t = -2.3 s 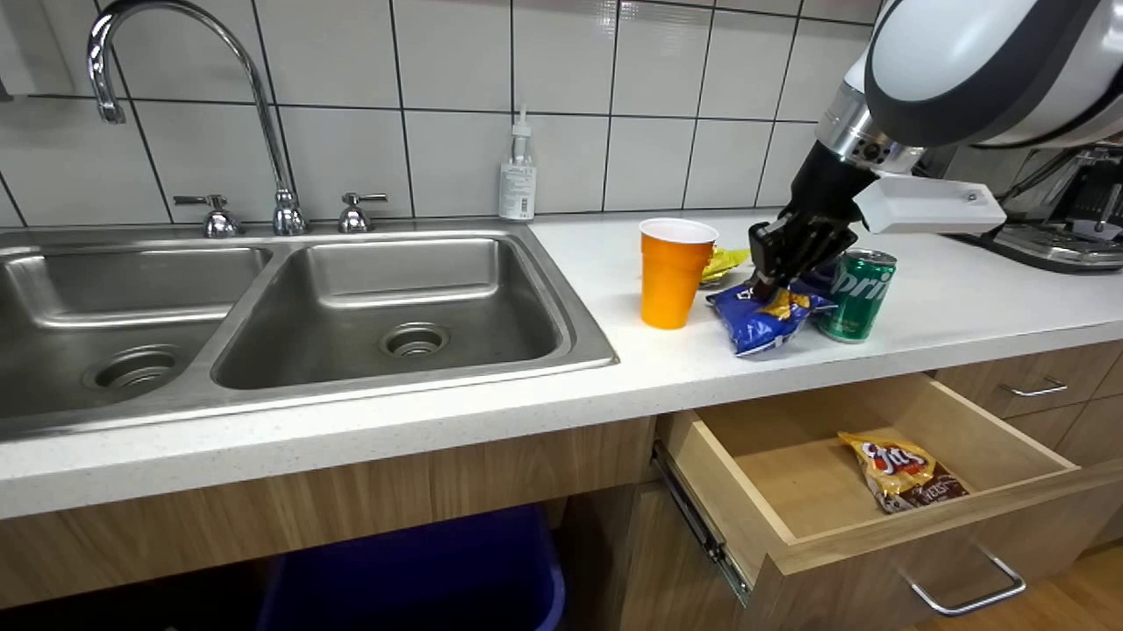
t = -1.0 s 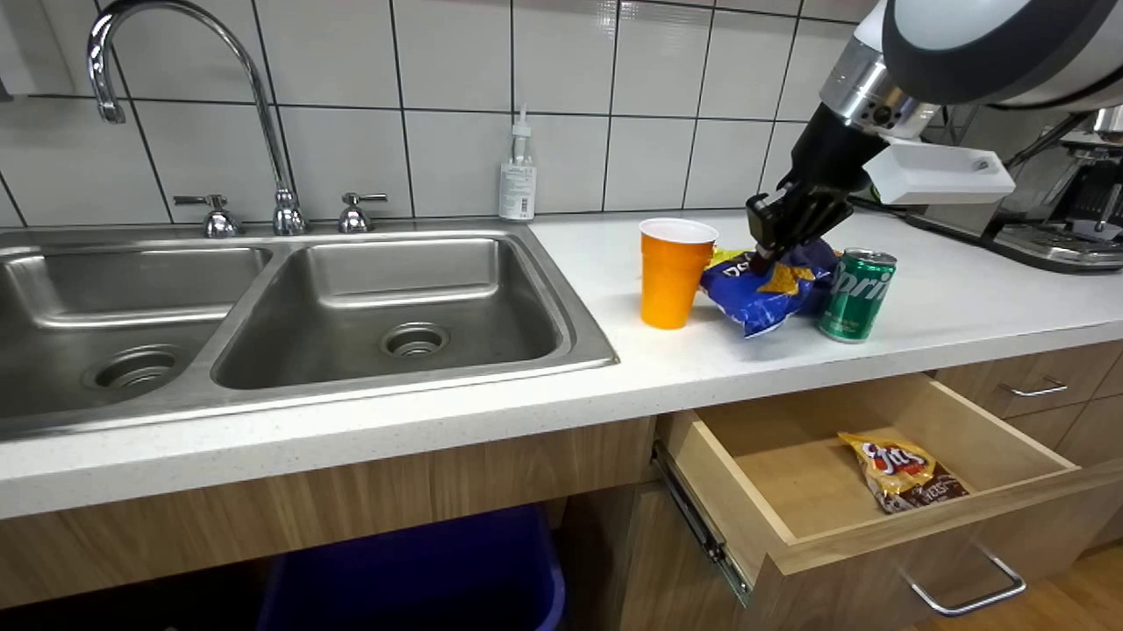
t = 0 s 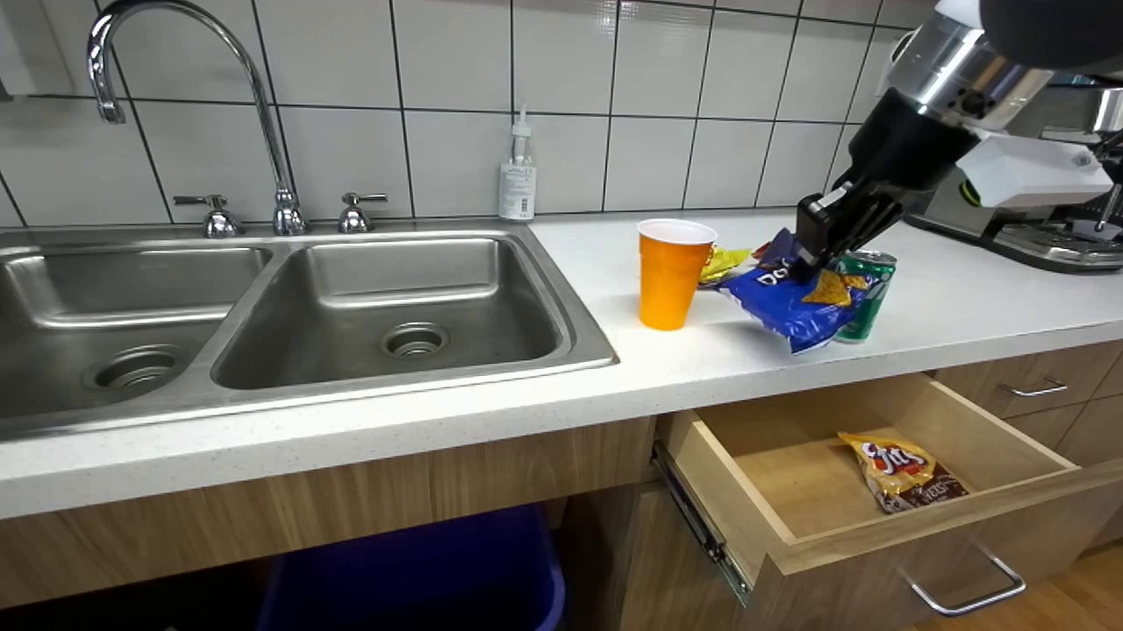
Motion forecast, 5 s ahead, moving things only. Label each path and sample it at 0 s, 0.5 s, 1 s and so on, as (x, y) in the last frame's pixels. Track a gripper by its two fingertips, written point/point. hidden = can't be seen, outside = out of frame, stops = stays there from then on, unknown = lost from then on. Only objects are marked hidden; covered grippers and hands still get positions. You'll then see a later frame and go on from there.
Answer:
blue Doritos chip bag: (797, 303) (813, 316) (833, 338) (850, 358) (861, 380) (873, 409) (878, 436) (879, 461) (853, 464) (840, 458) (833, 461)
gripper: (798, 276)/(797, 277) (812, 288)/(812, 288) (833, 308)/(833, 308) (850, 324)/(849, 324) (860, 342)/(859, 342) (869, 372)/(868, 372) (879, 409)/(879, 410) (875, 430)/(874, 430) (851, 437)/(851, 437) (836, 430)/(835, 430) (830, 432)/(829, 432)

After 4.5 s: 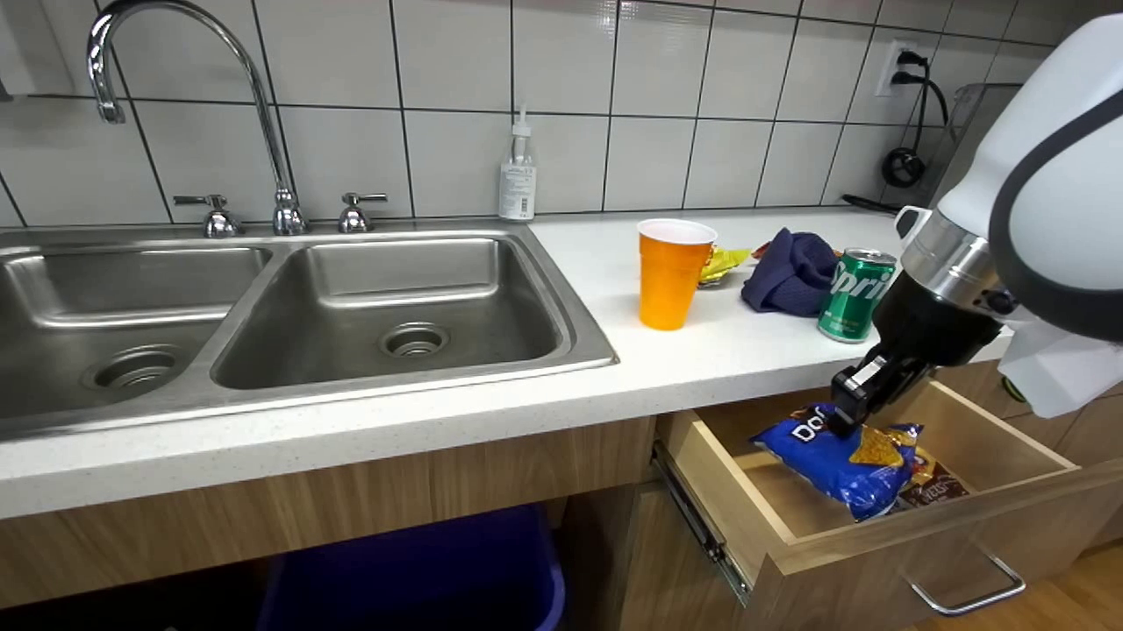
blue Doritos chip bag: (840, 457) (834, 461) (830, 463) (827, 464) (821, 482) stops
gripper: (836, 430)/(836, 430) (830, 432)/(830, 432) (824, 432)/(824, 432) (824, 435)/(824, 435) (829, 435)/(813, 444) (838, 413)/(795, 437) (821, 379)/(772, 404) (831, 343)/(779, 364) (853, 307)/(799, 323) (876, 266)/(819, 277) (881, 229)/(823, 237)

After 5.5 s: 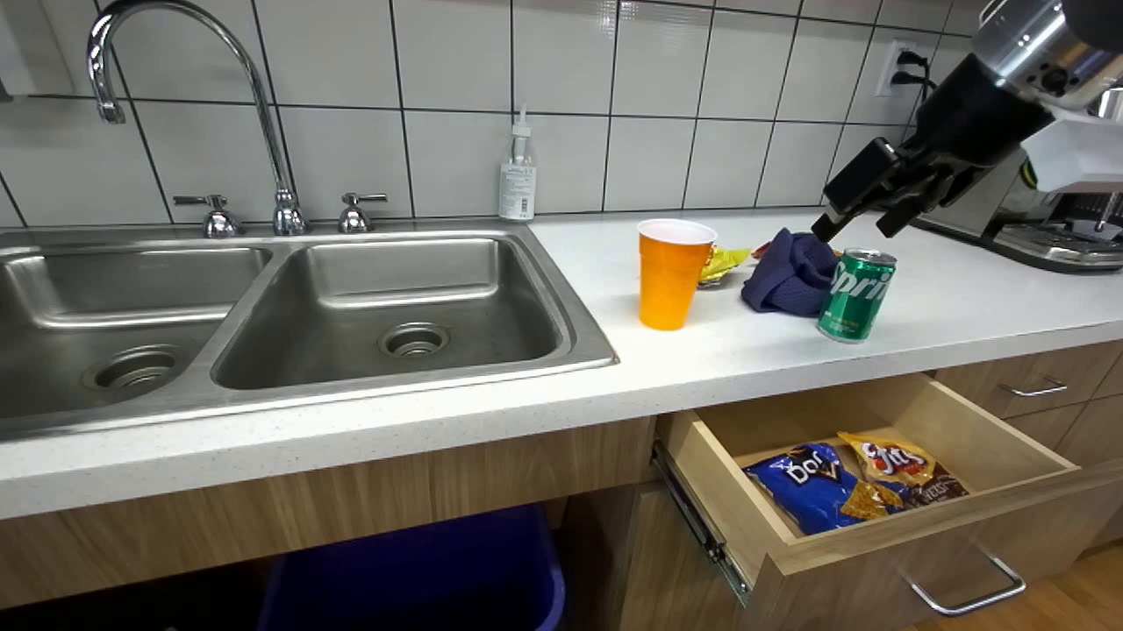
gripper: (879, 228)/(821, 236) (879, 228)/(821, 236) (872, 216)/(814, 223) (852, 206)/(796, 211) (835, 205)/(782, 211) (811, 206)/(760, 211) (790, 212)/(740, 218) (767, 221)/(722, 230) (751, 233)/(710, 245) (744, 227)/(704, 241) (741, 228)/(702, 242)

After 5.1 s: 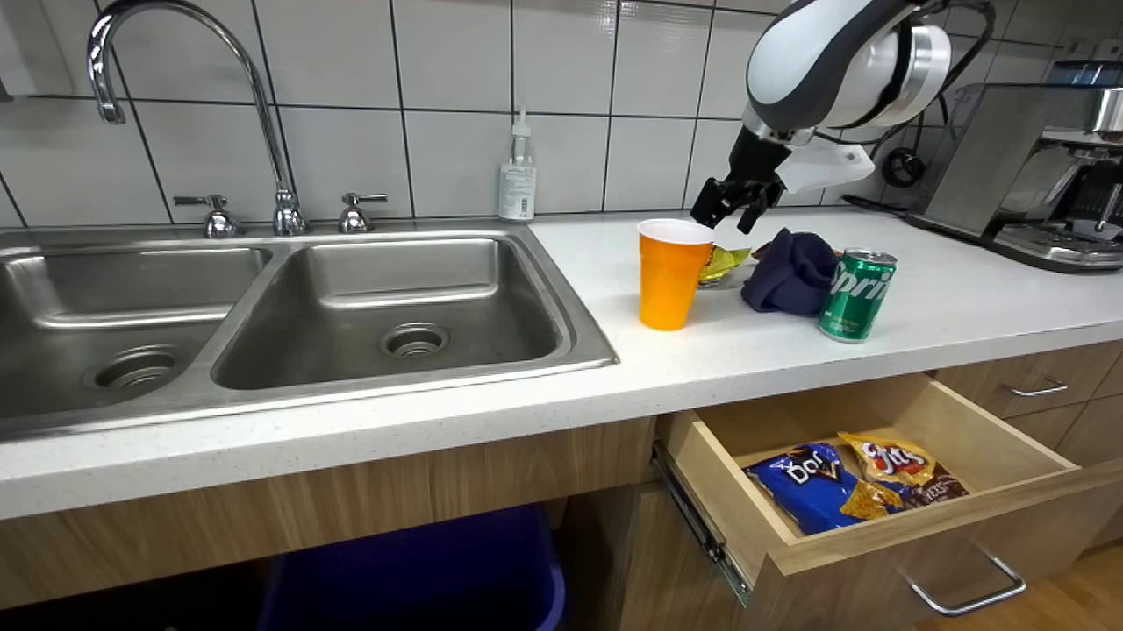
yellow Lay's chip bag: (700, 265) (700, 265) (700, 265) (699, 259) (695, 248) (690, 234) (690, 210) (698, 197) (719, 190) (744, 186) (778, 192)
gripper: (740, 230)/(702, 244) (736, 240)/(698, 254) (726, 247)/(702, 256) (711, 247)/(710, 248) (710, 245)/(709, 245) (703, 226)/(702, 226) (703, 199)/(703, 199) (712, 186)/(712, 186) (733, 174)/(732, 174) (758, 170)/(757, 170) (794, 179)/(793, 179)

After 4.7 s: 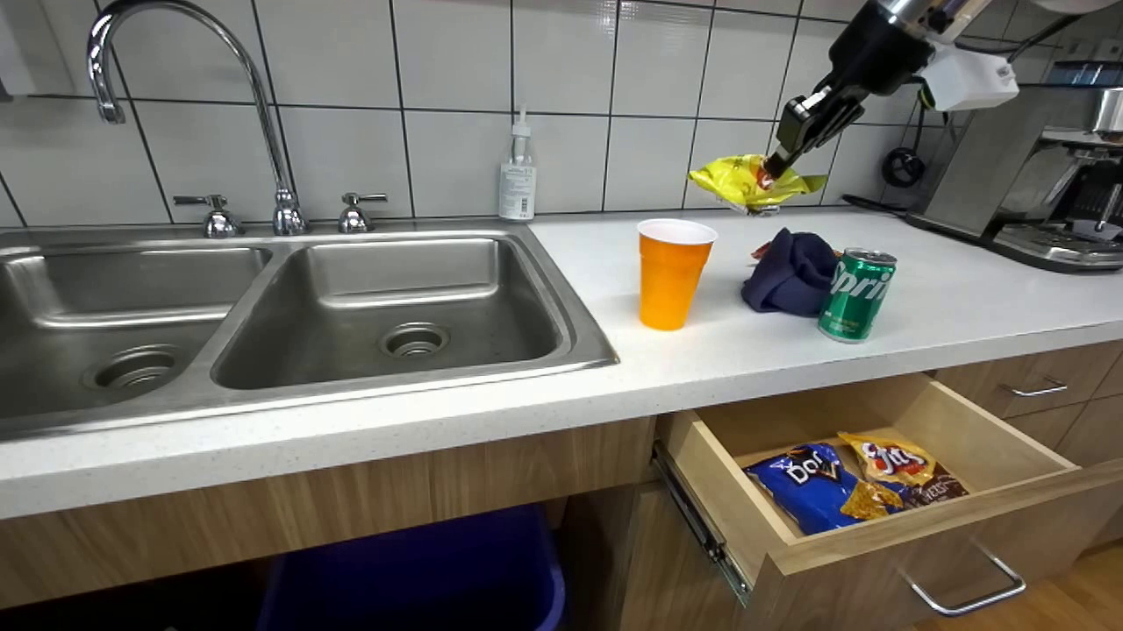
yellow Lay's chip bag: (756, 184) (798, 198) (843, 219) (879, 257) (891, 306) (900, 352) (905, 391) (895, 418) (871, 439) (848, 445) (825, 451)
gripper: (773, 171)/(772, 171) (813, 187)/(812, 187) (864, 200)/(864, 200) (900, 243)/(900, 243) (909, 291)/(909, 291) (915, 332)/(915, 332) (918, 368)/(918, 368) (909, 397)/(909, 397) (884, 420)/(884, 420) (854, 435)/(854, 435) (835, 437)/(835, 438)

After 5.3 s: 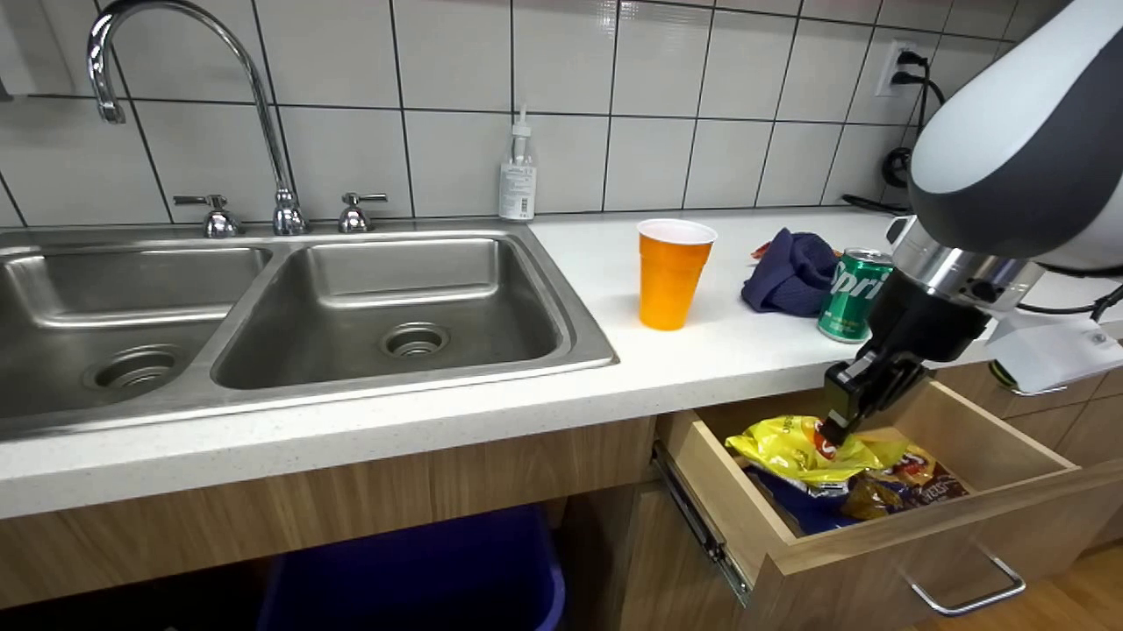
yellow Lay's chip bag: (812, 454) (809, 463) (806, 471) (804, 478) (809, 478) (813, 479) stops
gripper: (830, 437)/(829, 437) (821, 439)/(821, 440) (816, 442)/(814, 442) (827, 435)/(799, 447) (839, 423)/(791, 442) (839, 426)/(791, 445) (844, 443)/(796, 464) (843, 441)/(795, 462) (819, 390)/(770, 408) (811, 341)/(762, 353) (830, 308)/(781, 318)

